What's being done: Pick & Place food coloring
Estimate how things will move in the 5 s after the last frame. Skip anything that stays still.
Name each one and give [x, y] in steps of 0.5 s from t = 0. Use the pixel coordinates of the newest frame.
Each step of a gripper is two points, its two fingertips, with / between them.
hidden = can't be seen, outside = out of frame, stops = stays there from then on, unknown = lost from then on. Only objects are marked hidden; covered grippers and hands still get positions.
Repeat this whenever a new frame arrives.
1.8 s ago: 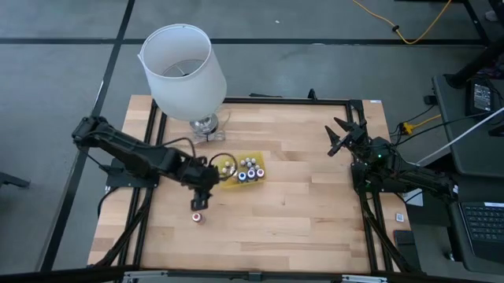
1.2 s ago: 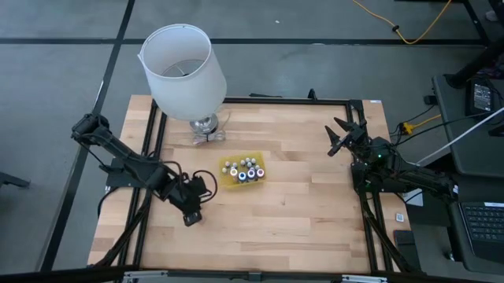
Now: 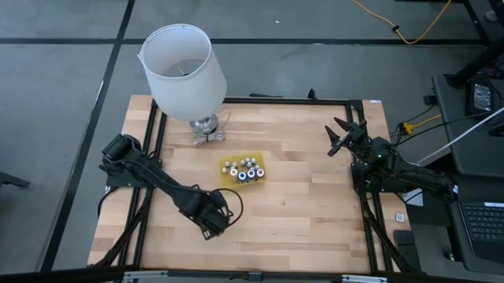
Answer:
robot's left gripper: [204, 208]/[210, 220] [199, 210]/[204, 223] [196, 210]/[201, 222] [193, 212]/[198, 224] [197, 212]/[201, 222] [197, 215]/[199, 221] [199, 203]/[201, 209] [206, 179]/[207, 186] [212, 171]/[213, 178] [220, 172]/[221, 178] [223, 170]/[223, 176]

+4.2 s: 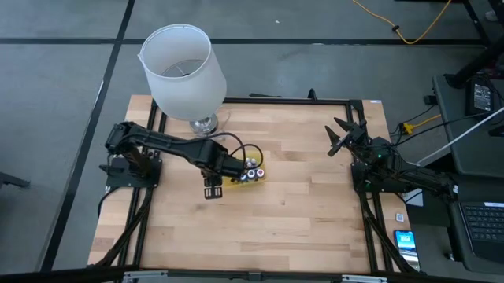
robot's left gripper: [214, 172]/[215, 178] [221, 171]/[221, 177] [224, 172]/[224, 179] [226, 175]/[226, 181] [225, 176]/[225, 182] [226, 176]/[227, 185] [227, 171]/[227, 185] [229, 168]/[230, 183] [215, 166]/[215, 180] [204, 163]/[203, 177] [200, 157]/[200, 170]

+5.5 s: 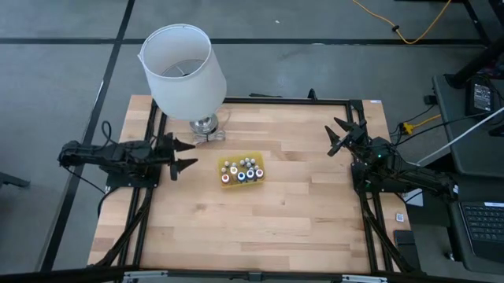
robot's left gripper: [196, 147]/[198, 159] [196, 148]/[198, 160] [197, 140]/[200, 154] [196, 136]/[200, 150] [200, 140]/[204, 153] [196, 135]/[200, 149] stops

